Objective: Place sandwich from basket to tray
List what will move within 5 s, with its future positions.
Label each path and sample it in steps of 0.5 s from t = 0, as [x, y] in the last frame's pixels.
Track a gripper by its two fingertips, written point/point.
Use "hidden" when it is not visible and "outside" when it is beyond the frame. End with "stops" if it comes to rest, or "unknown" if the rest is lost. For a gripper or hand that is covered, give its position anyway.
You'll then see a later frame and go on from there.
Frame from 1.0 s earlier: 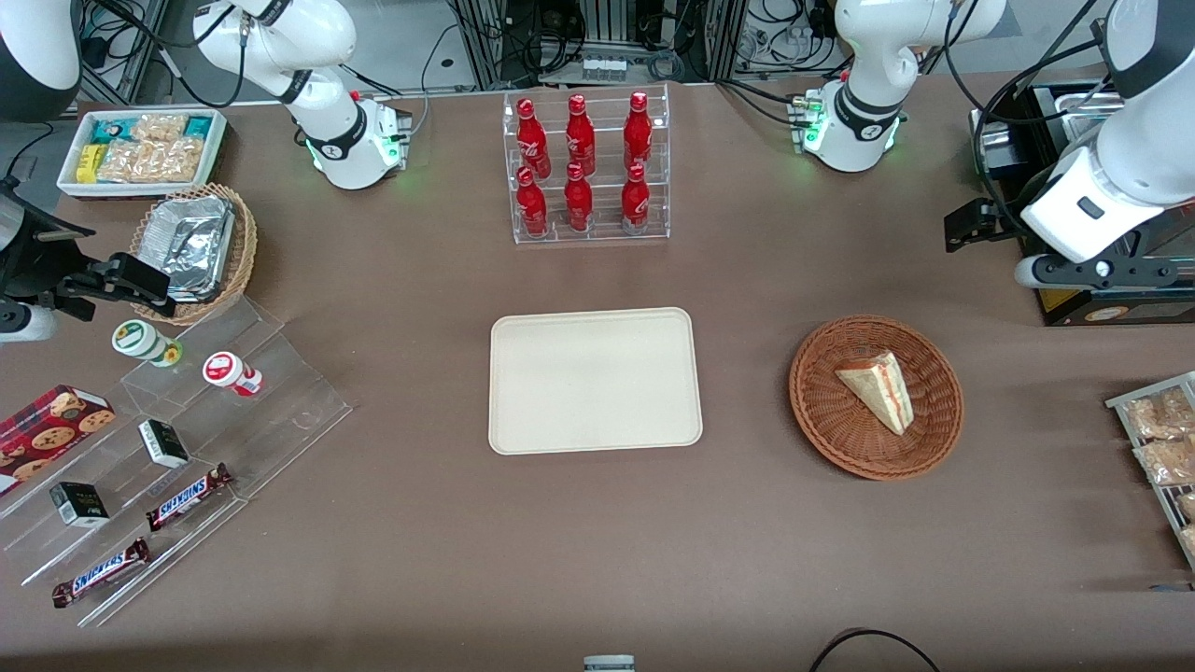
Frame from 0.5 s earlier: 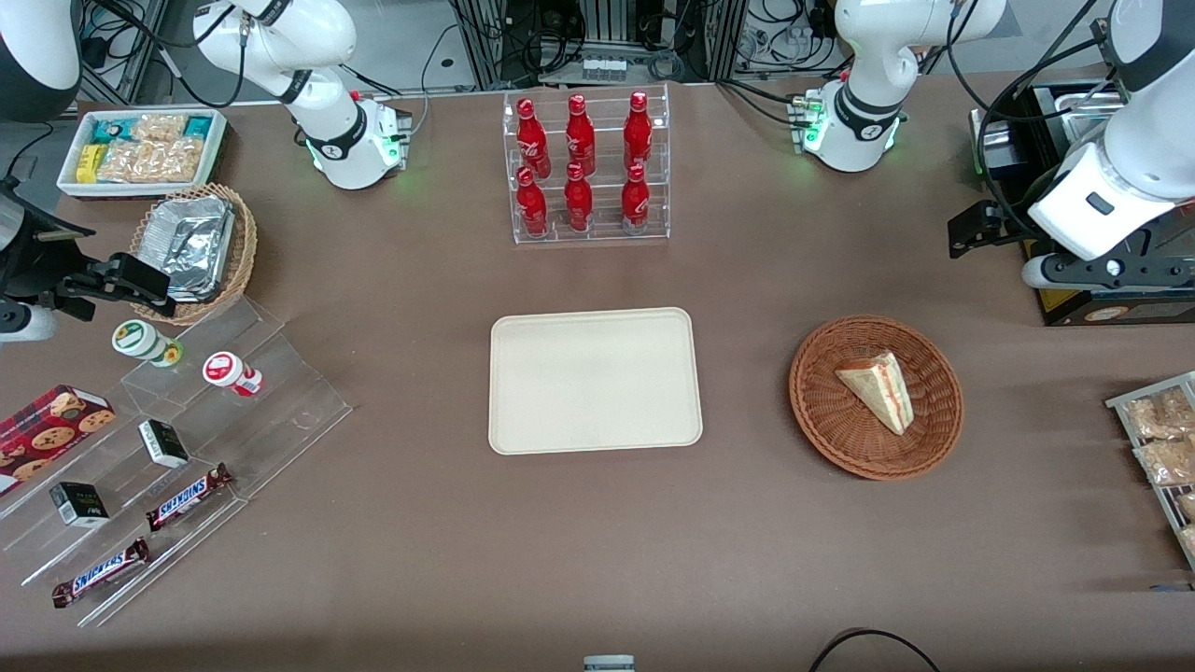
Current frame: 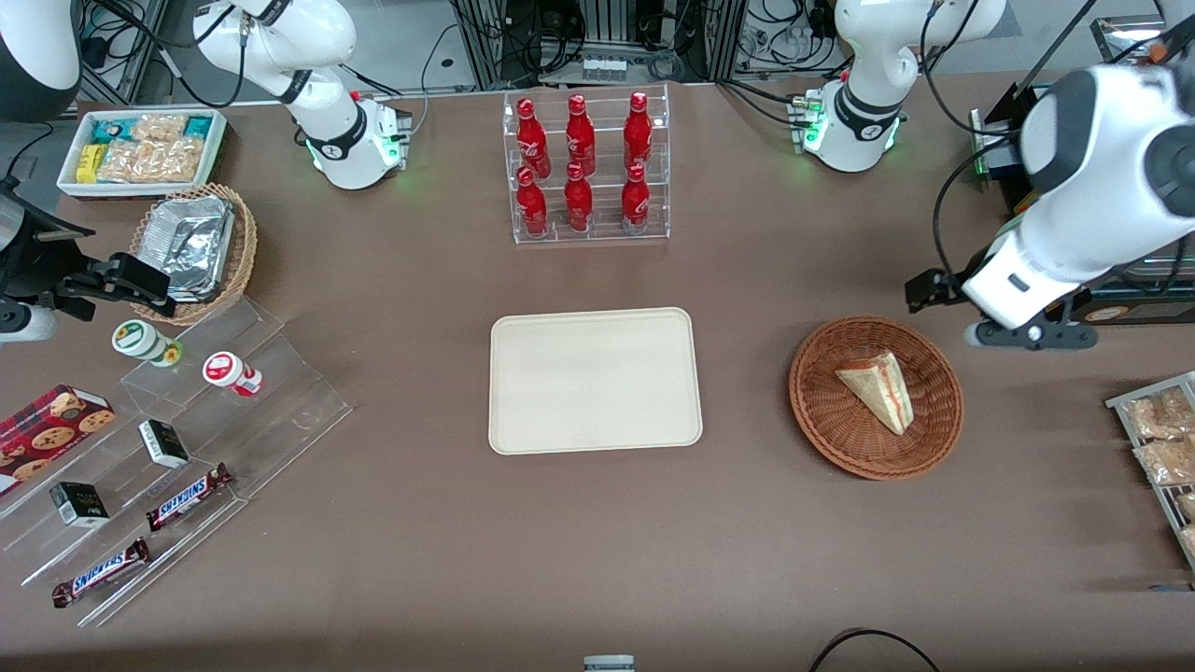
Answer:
triangular sandwich: [879, 390] [879, 390] [879, 390] [879, 390] [879, 390] [879, 389] [865, 391] [839, 396] [754, 396] [659, 391] [606, 382]
gripper: [913, 308]/[978, 310] [883, 345]/[941, 347] [872, 365]/[922, 349] [870, 381]/[908, 351] [862, 387]/[899, 357] [858, 383]/[889, 358] [880, 368]/[891, 360] [858, 373]/[865, 369] [751, 362]/[759, 360] [659, 359]/[667, 358] [598, 347]/[606, 346]

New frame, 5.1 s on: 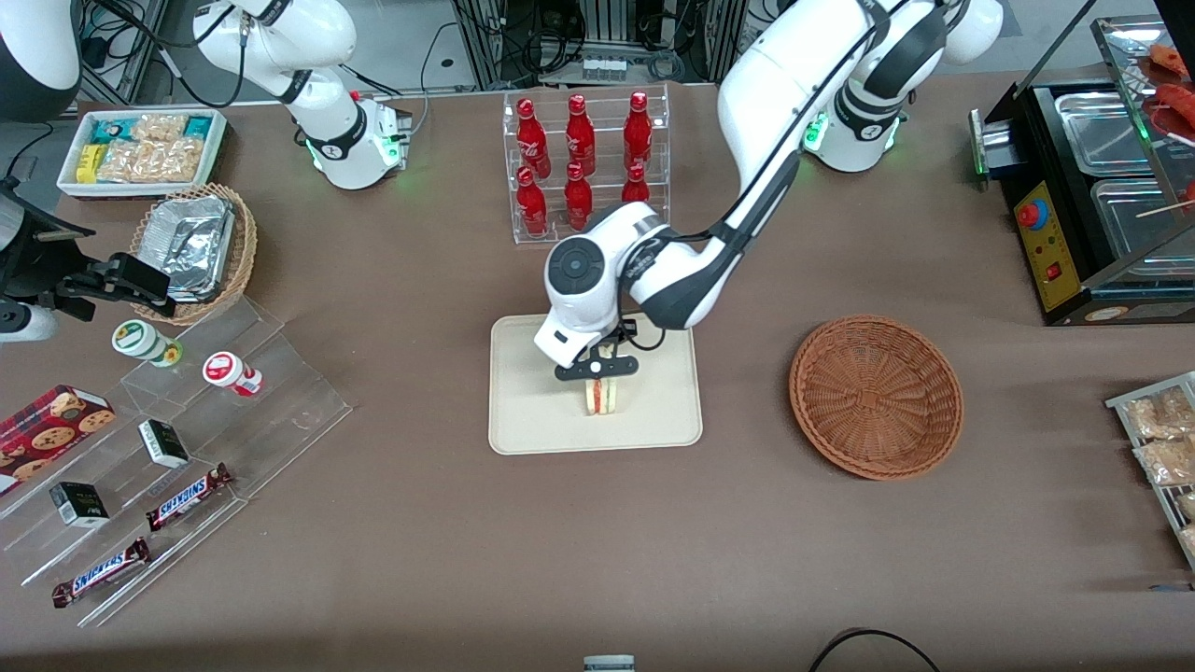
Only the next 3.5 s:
gripper: [597, 348]/[605, 347] [599, 355]/[607, 353] [594, 358]/[609, 355] [571, 357]/[621, 345] [623, 363]/[680, 357] [754, 382]/[817, 378] [857, 358]/[924, 361] [926, 297]/[997, 303]

